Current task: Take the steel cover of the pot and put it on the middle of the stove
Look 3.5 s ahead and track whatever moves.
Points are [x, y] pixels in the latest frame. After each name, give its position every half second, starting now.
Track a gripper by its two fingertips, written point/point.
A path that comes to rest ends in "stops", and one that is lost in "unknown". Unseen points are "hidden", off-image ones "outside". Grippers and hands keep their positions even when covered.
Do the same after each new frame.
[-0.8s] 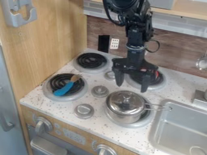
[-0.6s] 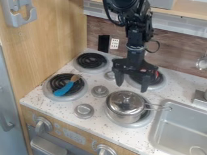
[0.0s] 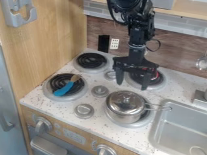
steel pot lid: [126, 102] [126, 101] [126, 94] [126, 87] [126, 81] [123, 82] [121, 84] [118, 87]
steel pot with wire handle: [127, 107] [127, 107] [128, 107] [128, 107] [128, 107] [128, 104] [137, 106] [142, 116]
black robot gripper: [119, 84]/[143, 90] [118, 98]/[141, 103] [120, 92]/[137, 96] [121, 86]/[134, 89] [123, 80]/[130, 82] [119, 82]/[127, 83] [117, 85]/[124, 86] [114, 87]/[122, 88]

